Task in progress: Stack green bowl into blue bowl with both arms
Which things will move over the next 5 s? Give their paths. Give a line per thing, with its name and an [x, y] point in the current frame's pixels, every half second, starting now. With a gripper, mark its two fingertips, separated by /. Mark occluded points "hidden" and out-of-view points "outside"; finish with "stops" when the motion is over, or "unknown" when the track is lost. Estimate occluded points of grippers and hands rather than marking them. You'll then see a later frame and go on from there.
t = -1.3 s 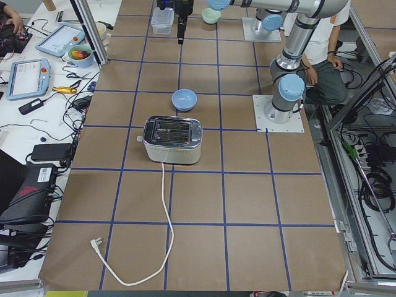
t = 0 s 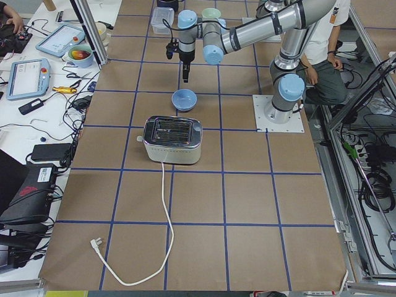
blue bowl: [184, 100] [184, 97] [183, 94] [182, 91] [185, 70] [186, 60] stops
left gripper: [186, 82]/[186, 79] [185, 83]/[185, 79] [184, 83]/[184, 80] [183, 83]/[183, 81] [186, 63]/[186, 61] [184, 54]/[184, 51] [178, 56]/[179, 53] [173, 57]/[174, 54] [177, 51]/[177, 47] [179, 46]/[179, 43] [177, 46]/[177, 43]

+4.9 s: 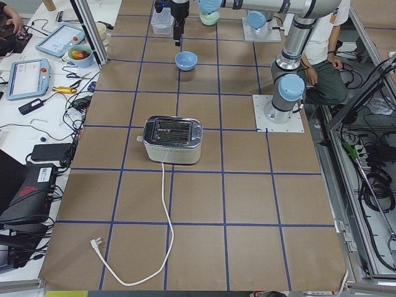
green bowl: [209, 17] [202, 13] [193, 23] [184, 34] [182, 44] [181, 53] [182, 56] [184, 57] stops
right gripper: [210, 13]/[210, 11] [203, 9]/[204, 7] [194, 18]/[195, 16] [185, 30]/[186, 27] [184, 38]/[185, 36] [184, 47]/[185, 45] outside outside outside outside outside

